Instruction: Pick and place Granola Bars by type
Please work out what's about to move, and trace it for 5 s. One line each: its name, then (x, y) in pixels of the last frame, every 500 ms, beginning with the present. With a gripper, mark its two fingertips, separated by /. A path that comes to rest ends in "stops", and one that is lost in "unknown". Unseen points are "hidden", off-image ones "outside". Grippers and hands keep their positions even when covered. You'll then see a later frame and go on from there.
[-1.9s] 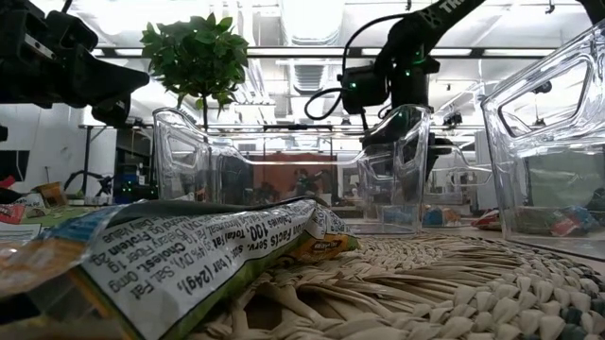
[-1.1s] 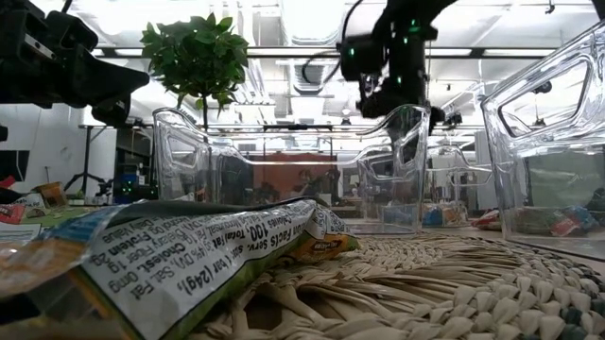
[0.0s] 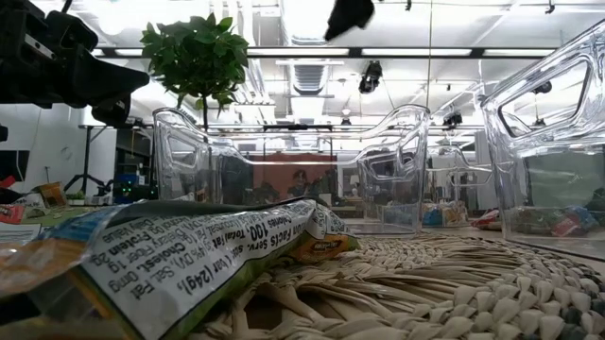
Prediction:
green and orange granola bar: (170, 263) (170, 263) (170, 263) (170, 263) (170, 263) (170, 264) (178, 265) (195, 254) (263, 124) hidden hidden
woven placemat: (302, 291) (302, 291) (302, 291) (302, 291) (302, 291) (302, 291) (302, 291) (293, 289) (286, 288) stops
robot's right gripper: (329, 23)/(325, 37) outside outside outside (385, 102)/(245, 104) (354, 205)/(230, 177) (388, 273)/(283, 246) (355, 258)/(323, 250) (359, 198)/(352, 197) outside outside

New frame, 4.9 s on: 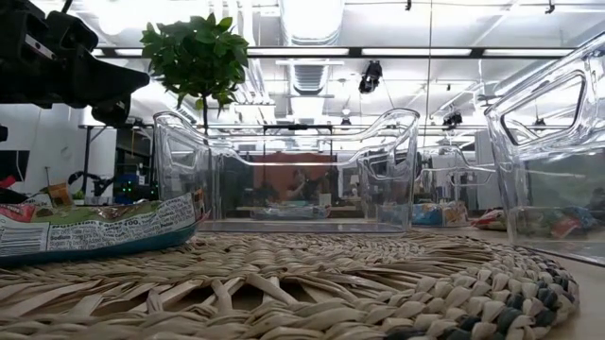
green and orange granola bar: hidden (310, 8) (343, 70) (378, 119) (415, 146) (436, 173) (434, 198) (433, 209) stops
robot's right gripper: outside (339, 25)/(340, 26) (361, 92)/(362, 92) (407, 124)/(407, 124) (446, 157)/(446, 157) (457, 182)/(457, 182) (454, 209)/(455, 208) (449, 209)/(455, 207) (430, 175)/(438, 174) (416, 133)/(429, 135) (428, 111)/(447, 112)

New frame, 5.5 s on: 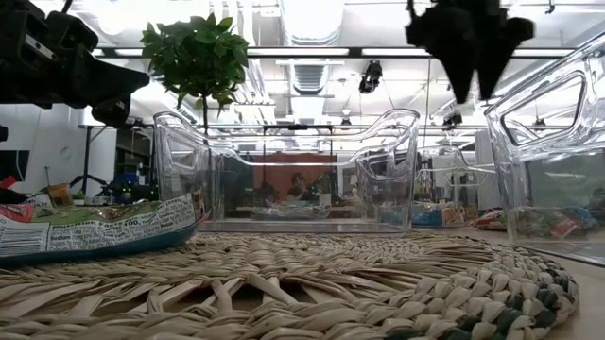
green and red granola bar: (526, 221) (526, 221) (526, 221) (526, 221) (526, 221) (526, 221) (526, 221) (526, 221) (525, 222) (521, 220) (507, 140)
robot's right gripper: (464, 104)/(486, 101) (518, 121)/(542, 123) (524, 165)/(547, 163) (494, 193)/(519, 192) (492, 206)/(519, 203) (492, 206)/(518, 203) (492, 207)/(520, 204) (498, 224)/(528, 218) (503, 233)/(528, 227) (515, 229)/(517, 229) (505, 168)/(505, 168)

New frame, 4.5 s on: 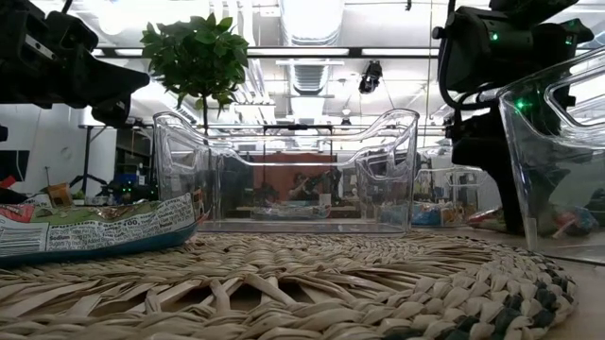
green and red granola bar: (521, 220) (507, 140) (524, 66) hidden hidden hidden hidden hidden hidden hidden hidden
clear plastic bin: (564, 159) (564, 159) (564, 159) (564, 159) (564, 159) (565, 158) (569, 155) (577, 153) (585, 152) stops
robot's right gripper: (515, 229)/(517, 229) (505, 168)/(505, 168) (517, 56)/(517, 57) outside outside outside outside outside outside (547, 70)/(523, 76) (505, 122)/(480, 117)

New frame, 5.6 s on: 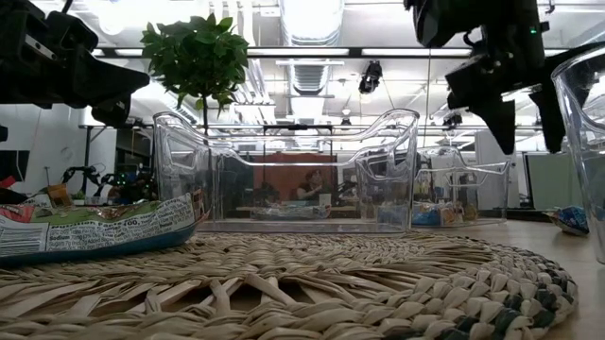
robot's right gripper: (552, 153)/(511, 155) (560, 182)/(514, 184) (587, 199)/(536, 201) (594, 201)/(543, 203) (585, 189)/(546, 186) (584, 189)/(566, 181) (552, 183)/(575, 171) (545, 188)/(599, 176) (550, 216)/outside (529, 224)/(583, 220) (548, 226)/(584, 223)

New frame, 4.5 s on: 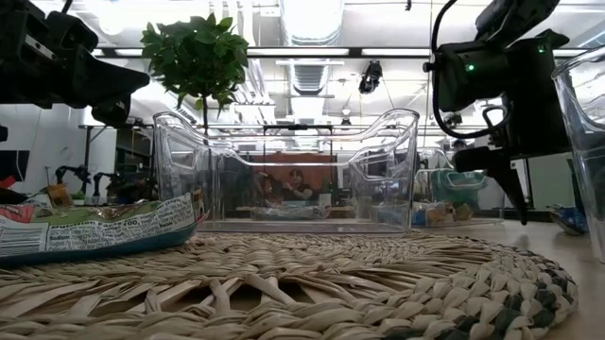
blue granola bar: (571, 219) (569, 220) (563, 207) (542, 148) (513, 92) (463, 61) (398, 72) (336, 105) (355, 140) (376, 171) (370, 205)
robot's right gripper: (529, 224)/(583, 220) (548, 226)/(584, 223) (562, 213)/(563, 213) (541, 163)/(542, 163) (508, 93)/(509, 93) (451, 57)/(452, 57) (392, 74)/(393, 74) (333, 110)/(333, 110) (350, 144)/(351, 144) (377, 179)/(378, 179) (361, 184)/(370, 184)

